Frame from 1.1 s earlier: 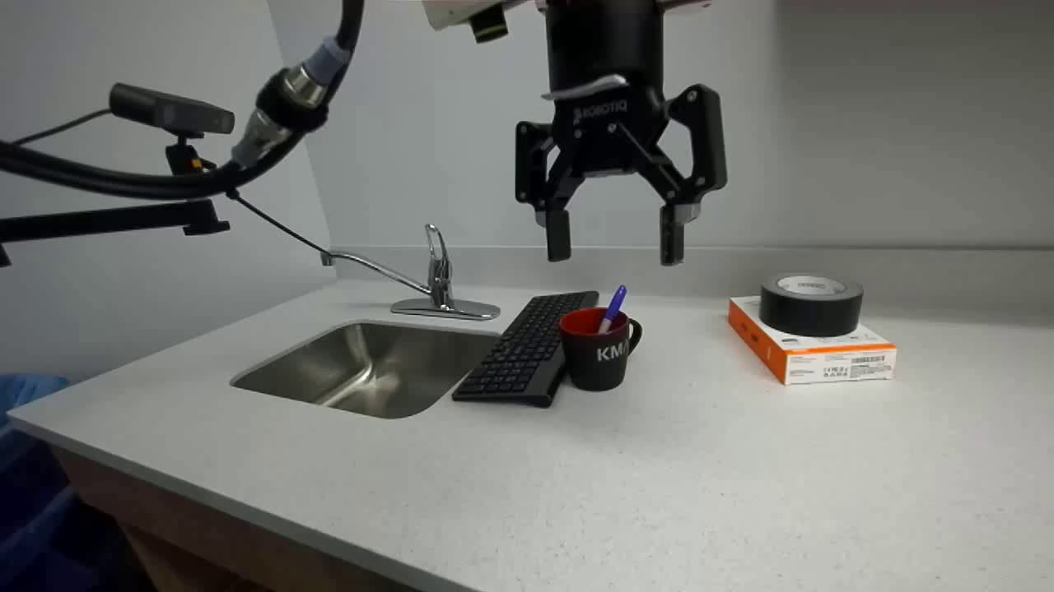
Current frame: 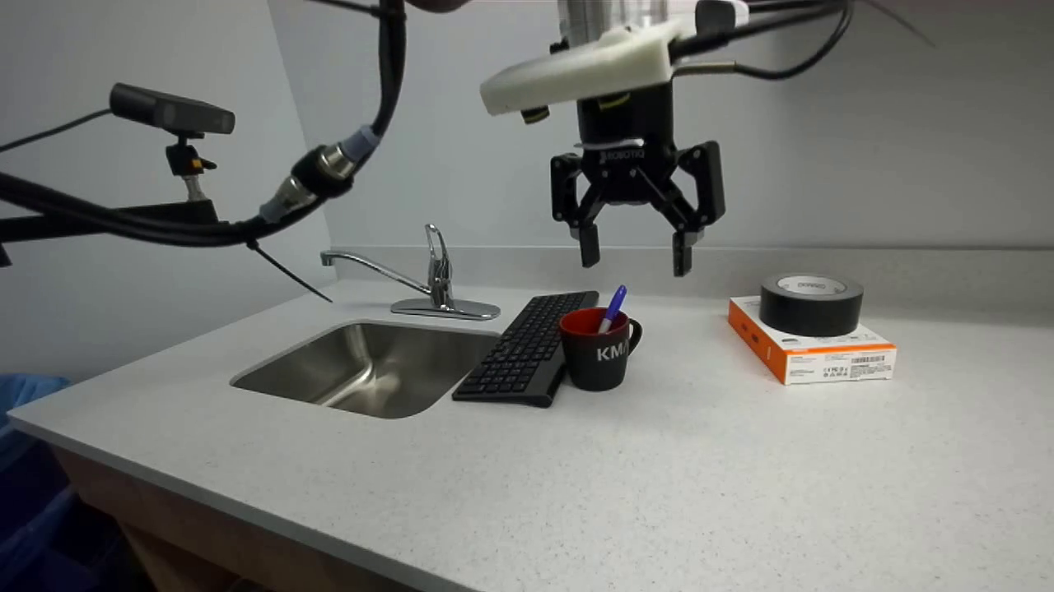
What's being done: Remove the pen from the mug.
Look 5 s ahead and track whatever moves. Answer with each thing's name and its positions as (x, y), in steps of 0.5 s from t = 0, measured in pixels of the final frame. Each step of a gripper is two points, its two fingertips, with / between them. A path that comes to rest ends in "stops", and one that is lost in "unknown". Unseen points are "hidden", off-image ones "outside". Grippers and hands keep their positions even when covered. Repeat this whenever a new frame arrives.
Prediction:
grey marker pen with blue cap: (603, 331) (603, 331) (603, 331) (603, 331) (603, 331) (603, 331) (609, 327) (633, 302) (674, 341) (693, 380) (703, 419)
black two-finger gripper: (591, 266)/(682, 275) (589, 282)/(663, 295) (588, 283)/(660, 296) (588, 294)/(651, 307) (589, 296)/(643, 307) (607, 302)/(629, 309) (619, 294)/(633, 297) (647, 268)/(660, 271) (695, 312)/(710, 315) (712, 346)/(730, 351) (717, 376)/(740, 384)

